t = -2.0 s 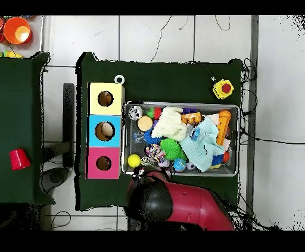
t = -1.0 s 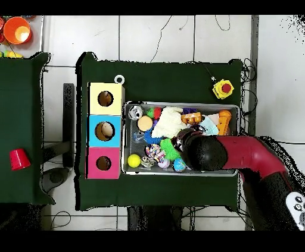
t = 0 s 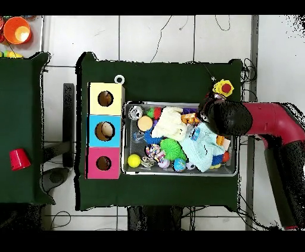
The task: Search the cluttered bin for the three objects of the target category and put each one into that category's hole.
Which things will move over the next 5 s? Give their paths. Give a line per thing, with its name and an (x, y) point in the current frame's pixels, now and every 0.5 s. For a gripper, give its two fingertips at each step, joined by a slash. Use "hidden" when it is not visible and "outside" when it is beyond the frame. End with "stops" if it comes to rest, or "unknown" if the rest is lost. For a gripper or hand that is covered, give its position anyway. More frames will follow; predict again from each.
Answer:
robot gripper: (201, 119)/(208, 109) (202, 117)/(209, 107) (206, 123)/(212, 113) (207, 136)/(213, 126) (201, 147)/(207, 137) (197, 147)/(203, 137) (194, 145)/(200, 135) (192, 143)/(198, 133) (192, 142)/(198, 132) (193, 138)/(199, 129) (191, 136)/(196, 128)

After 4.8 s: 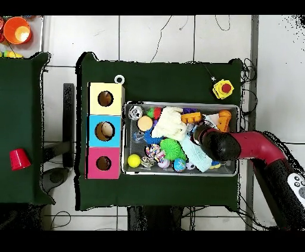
crushed plastic bottle with blue label: (193, 132) (192, 132) (194, 132) (198, 133) (202, 136) hidden hidden (112, 135) (113, 127) hidden (119, 122)
robot gripper: (191, 137)/(198, 128) (190, 135)/(194, 129) (192, 135)/(196, 129) (196, 136)/(200, 131) (190, 138)/(194, 133) (157, 136)/(161, 131) (124, 138)/(128, 132) (108, 137)/(111, 132) (109, 130)/(112, 125) (112, 125)/(114, 120) (115, 126)/(117, 121)

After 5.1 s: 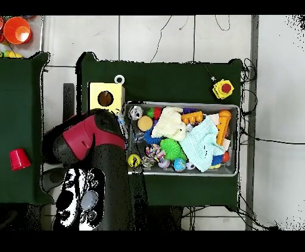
crushed plastic bottle with blue label: (119, 122) (109, 132) (106, 137) (111, 141) (111, 141) (110, 142) (107, 139) (108, 133) (108, 133) hidden (108, 133)
robot gripper: (115, 126)/(118, 121) (105, 135)/(108, 130) (102, 139)/(105, 134) (107, 142)/(110, 137) (107, 141)/(110, 136) (106, 141)/(109, 136) (102, 139)/(105, 133) (98, 136)/(102, 125) (99, 136)/(102, 124) (123, 131)/(126, 120) (143, 125)/(146, 114)

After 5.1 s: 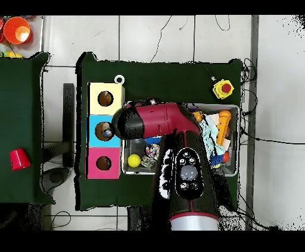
robot gripper: (144, 125)/(148, 114) (139, 123)/(144, 113) (134, 127)/(140, 117) (134, 131)/(140, 122) (137, 136)/(145, 128) (137, 141)/(146, 133) (135, 145)/(144, 139) (134, 146)/(143, 141) (134, 144)/(144, 139) stops

